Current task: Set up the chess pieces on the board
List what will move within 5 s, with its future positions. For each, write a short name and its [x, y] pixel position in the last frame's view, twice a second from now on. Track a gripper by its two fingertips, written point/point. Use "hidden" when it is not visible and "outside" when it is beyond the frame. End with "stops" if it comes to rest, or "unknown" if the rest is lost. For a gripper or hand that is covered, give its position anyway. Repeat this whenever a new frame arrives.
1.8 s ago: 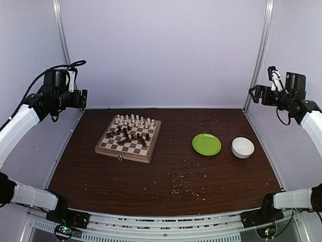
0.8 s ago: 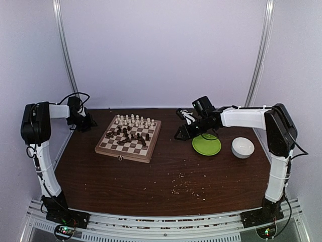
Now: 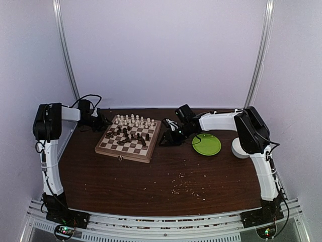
wooden chessboard: [130, 138] [133, 139] [138, 144] [145, 151] [154, 160] [160, 166] [163, 168] stops
tall dark chess piece: [126, 134] [130, 135] [135, 140] [142, 146] [152, 156] [158, 162] [160, 163] stops
short dark chess piece: [138, 136] [142, 137] [148, 142] [156, 149] [167, 159] [174, 164] [176, 163] stops
dark chess knight: [147, 137] [151, 138] [158, 143] [166, 150] [178, 159] [185, 164] [187, 162] stops
large dark chess piece: [143, 141] [147, 143] [154, 148] [162, 155] [175, 165] [182, 170] [185, 168] stops
slender dark chess piece: [136, 139] [140, 140] [146, 145] [154, 152] [166, 162] [173, 167] [176, 167] stops
left gripper: [112, 123]/[107, 129] [115, 125]/[110, 131] [118, 130]/[113, 135] [123, 137]/[118, 142] [130, 148]/[126, 153] [134, 156]/[130, 161] [134, 164]/[131, 168] [132, 160]/[130, 164] [133, 138]/[127, 143] [158, 150]/[153, 157] [163, 157]/[158, 162]
right gripper: [159, 144]/[164, 146] [157, 145]/[162, 147] [162, 150]/[167, 152] [170, 157]/[174, 159] [183, 166]/[185, 169] [190, 170]/[192, 173] [193, 166]/[195, 170] [202, 163]/[205, 166] [223, 144]/[234, 153] [225, 148]/[237, 155] [225, 149]/[236, 156]

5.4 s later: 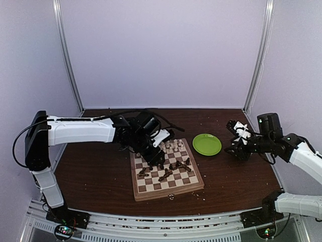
tall dark chess piece: [162, 164] [162, 164] [162, 164] [162, 164] [162, 164] [161, 163] [161, 158] [164, 162] [166, 182] stops
left gripper: [165, 160]/[159, 165] [165, 161]/[161, 167] [166, 160]/[161, 165] [167, 161]/[162, 165] [165, 161]/[161, 165] [163, 161]/[160, 165] [163, 157]/[160, 160] [166, 160]/[162, 163] [168, 180]/[164, 183] stops

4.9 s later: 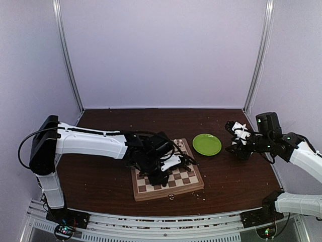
short dark chess piece: hidden [178, 163] [178, 163] [178, 163] [178, 163] [178, 163] [178, 163] [178, 163] [177, 163] [177, 157] [189, 166]
left gripper: [167, 180]/[163, 184] [167, 158]/[160, 163] [159, 134]/[152, 140] [148, 120]/[143, 127] [147, 109]/[141, 120] [145, 111]/[139, 123] stops
right gripper: [225, 149]/[236, 155] [221, 148]/[232, 154] [208, 149]/[218, 153] [191, 152]/[200, 154] [184, 157]/[191, 158] [177, 161]/[183, 161] [175, 162]/[180, 162] [175, 162]/[180, 163] [176, 162]/[179, 163] [175, 157]/[179, 157] [187, 165]/[191, 166]

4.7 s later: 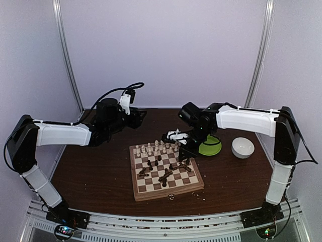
short dark chess piece: [181, 159] [195, 171] [193, 176] stops
right gripper: [179, 158]/[183, 159] [193, 170]/[197, 171] [191, 175]/[195, 176] [191, 177]/[195, 177] [191, 178]/[195, 177] [190, 175]/[195, 174] [186, 164]/[192, 164] [185, 162]/[190, 162] [185, 161]/[190, 161] [188, 155]/[192, 155] [188, 160]/[191, 161]

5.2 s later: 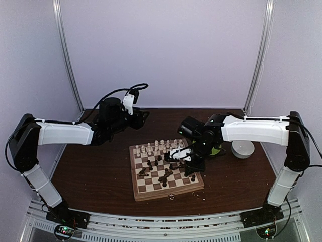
dark chess knight: [187, 173] [187, 177] [186, 179] stops
large dark chess piece: [186, 167] hidden hidden hidden [186, 167] [186, 167] [186, 167] [186, 167] [186, 165] [186, 163] [186, 161]
left gripper: [150, 112]/[143, 124] [150, 112]/[144, 124] [150, 112]/[144, 124] [152, 114]/[145, 125] [159, 124]/[150, 134] [162, 150]/[153, 158] [163, 159]/[153, 168] [162, 157]/[152, 168] [163, 154]/[155, 166] [167, 155]/[158, 164] [171, 156]/[163, 163]
right gripper: [185, 173]/[189, 173] [185, 176]/[189, 177] [184, 178]/[189, 178] [186, 177]/[192, 177] [191, 162]/[196, 163] [189, 161]/[195, 162] [189, 167]/[194, 168] [186, 168]/[191, 170] [188, 166]/[191, 169] [189, 164]/[192, 167] [190, 162]/[192, 165]

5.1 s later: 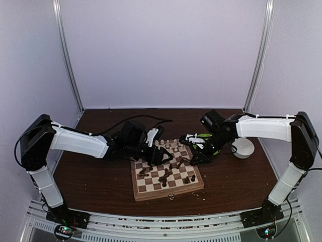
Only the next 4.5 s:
large dark chess piece: [186, 160] [185, 160] [185, 160] [185, 162] [188, 165] stops
slender dark chess piece: [180, 164] [178, 161] [178, 162] [180, 163] [185, 169] stops
left gripper: [173, 157]/[164, 163] [180, 157]/[175, 160] [181, 157]/[177, 160] [180, 158]/[176, 160] [173, 159]/[167, 162] [163, 166]/[157, 170] [152, 173]/[147, 177] [143, 179]/[139, 184] stops

